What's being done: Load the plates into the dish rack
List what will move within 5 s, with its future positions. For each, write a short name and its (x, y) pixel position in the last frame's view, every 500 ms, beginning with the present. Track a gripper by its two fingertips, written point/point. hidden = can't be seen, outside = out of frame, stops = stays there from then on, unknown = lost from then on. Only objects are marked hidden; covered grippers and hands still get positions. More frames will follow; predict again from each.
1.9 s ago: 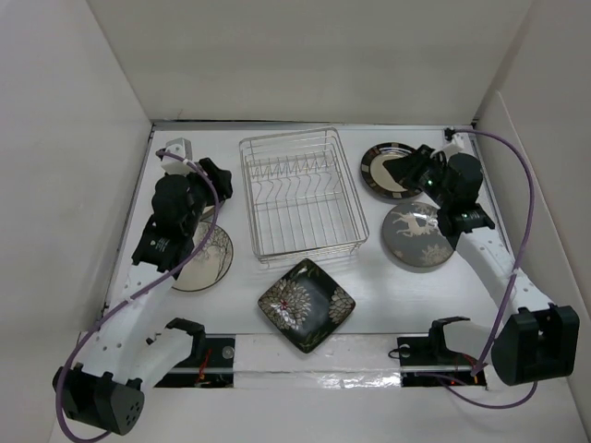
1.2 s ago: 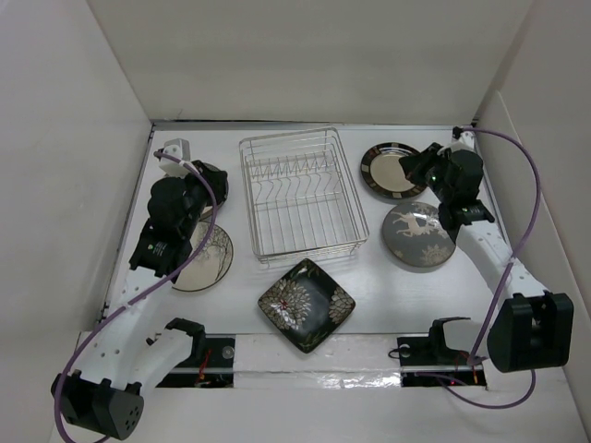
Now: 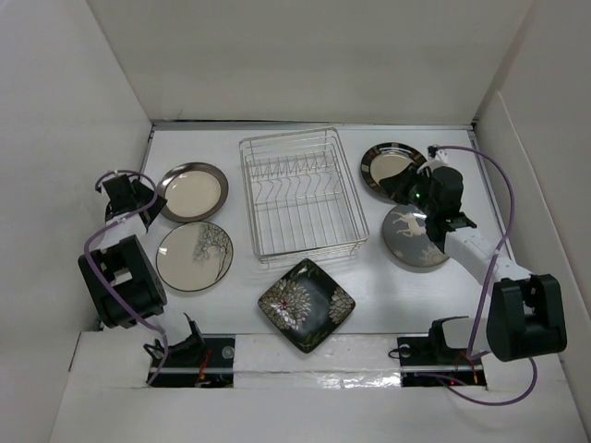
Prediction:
cream plate with brown metallic rim: (193, 192) (193, 192) (190, 183) (183, 172) (175, 149) (224, 143) (257, 176) (269, 196) (280, 180) (290, 146) (278, 153)
robot's left gripper: (151, 215)/(162, 201) (157, 214)/(167, 201) (163, 192)/(166, 189) (152, 174)/(155, 171) (143, 157)/(146, 153) (185, 150)/(187, 148) (215, 168)/(216, 166) (229, 179)/(231, 178) (217, 180)/(228, 175) (224, 182)/(235, 180) (230, 185)/(242, 183)
robot's right gripper: (379, 181)/(379, 181) (380, 180)/(380, 180) (381, 180)/(381, 180) (380, 180)/(380, 180) (371, 179)/(378, 181) (331, 177)/(347, 172) (304, 170)/(318, 166) (288, 181)/(288, 181) (300, 172)/(300, 172) (320, 132)/(320, 132) (294, 139)/(294, 139)

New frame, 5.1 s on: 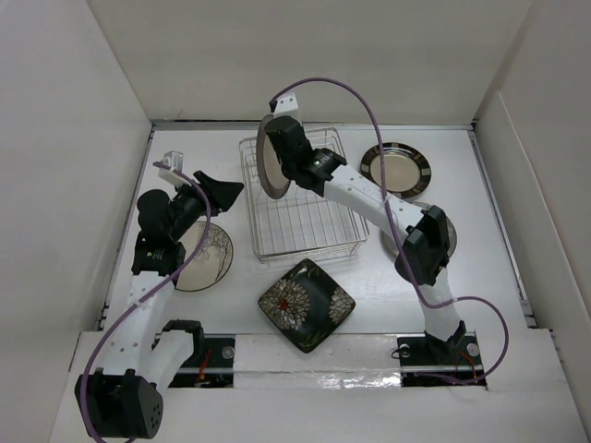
cream plate with brown metallic rim: (274, 156) (277, 146) (268, 161) (265, 166) (262, 169) stops
cream plate with tree pattern: (194, 256) (194, 256) (194, 256) (194, 256) (194, 256) (194, 256) (194, 256) (197, 252) (202, 245) stops
robot's left gripper: (230, 185)/(242, 183) (230, 185)/(242, 183) (230, 185)/(242, 183) (229, 185)/(241, 182) (221, 184)/(232, 181) (211, 197)/(213, 195) (210, 239)/(217, 232) (204, 227)/(207, 225) (204, 202)/(207, 200) (197, 200)/(200, 198) (218, 261)/(221, 259)
robot's right gripper: (292, 140)/(292, 140) (294, 131)/(294, 131) (285, 143)/(285, 143) (261, 149)/(267, 147) (252, 156)/(268, 153) (300, 170)/(308, 168) (340, 181)/(349, 180) stops

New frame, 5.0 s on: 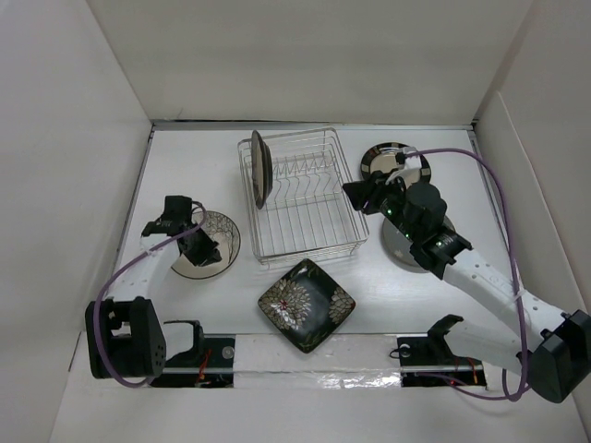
cream plate with tree pattern: (202, 245) (202, 245) (202, 245) (201, 246) (201, 246) (200, 246) (200, 246) (199, 243) (199, 243) (206, 218) (211, 206)
robot's left gripper: (217, 259)/(221, 257) (217, 276)/(222, 274) (212, 274)/(220, 269) (215, 272)/(223, 267) (201, 251)/(209, 245) (185, 280)/(203, 259) (192, 286)/(209, 262) (201, 282)/(216, 259) (199, 280)/(214, 257) (192, 253)/(207, 233) (197, 236)/(207, 220)
robot's right gripper: (344, 183)/(352, 182) (340, 187)/(348, 186) (346, 183)/(354, 182) (346, 183)/(354, 182) (348, 182)/(356, 181) (351, 181)/(359, 180) (356, 183)/(363, 182) (354, 184)/(361, 183) (354, 184)/(361, 183) (353, 185)/(360, 184) (350, 187)/(357, 186)

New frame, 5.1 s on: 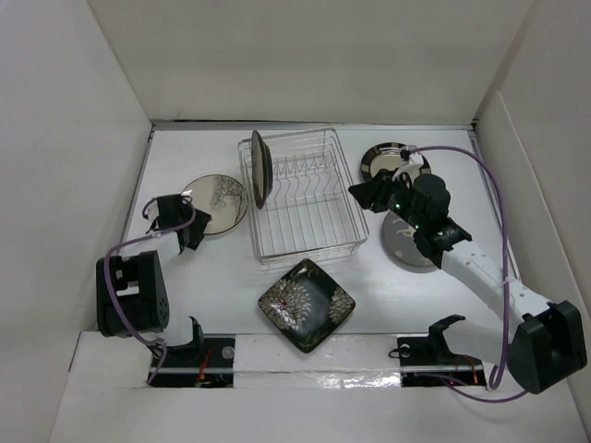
cream plate with tree pattern: (212, 204) (212, 204) (209, 206) (195, 210) (189, 203) (187, 181) (199, 161) (227, 161) (233, 158) (279, 132) (331, 125)
robot's left gripper: (202, 236)/(210, 219) (209, 239)/(213, 225) (200, 230)/(201, 227) (179, 231)/(181, 228) (166, 218)/(169, 215) (162, 198)/(165, 195) (168, 179)/(171, 176) (190, 175)/(192, 173) (193, 177)/(197, 174) (196, 180)/(213, 174) (219, 190)/(237, 190)
robot's right gripper: (349, 187)/(356, 187) (344, 190)/(351, 189) (344, 190)/(350, 189) (341, 192)/(347, 191) (332, 191)/(333, 190) (274, 197)/(286, 188) (250, 186)/(264, 182) (251, 175)/(264, 174) (261, 167)/(261, 167) (301, 149)/(301, 149) (346, 141)/(346, 141)

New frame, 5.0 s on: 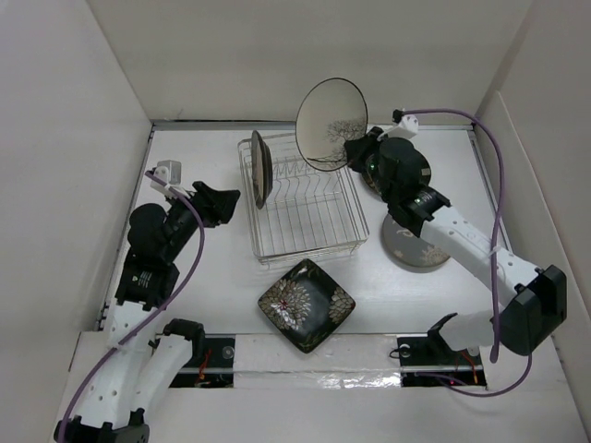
cream plate with tree pattern: (331, 125) (306, 144) (297, 149) (290, 154) (284, 162) (282, 167) stops
robot's left gripper: (219, 190)/(237, 190) (226, 200)/(244, 201) stops
robot's right gripper: (346, 141)/(346, 141) (322, 153)/(322, 153) (313, 156)/(313, 156) (305, 160)/(305, 160) (299, 167)/(299, 167) (288, 163)/(295, 163) (336, 191)/(336, 191) (343, 297)/(361, 300) (329, 312)/(341, 319) (335, 312)/(335, 312) (333, 314)/(333, 314)

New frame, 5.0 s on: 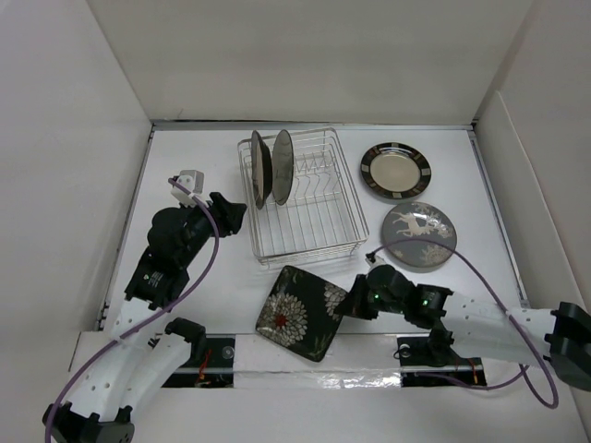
black square floral plate: (302, 313) (287, 314) (326, 150) (344, 126) (320, 132) (318, 142) (310, 151) (307, 158) (303, 163) stops
robot's left gripper: (228, 203)/(244, 204) (210, 202)/(227, 199) (213, 203)/(230, 201) (215, 203)/(232, 201) (222, 205)/(239, 204) stops
robot's right gripper: (334, 313)/(334, 313) (320, 297)/(320, 297) (358, 160)/(358, 160) (373, 140)/(373, 140) (343, 142)/(343, 142) (337, 155)/(337, 155) (328, 162)/(328, 162) (317, 168)/(321, 171) (310, 168)/(320, 174) (395, 162)/(395, 162) (423, 180)/(436, 191)

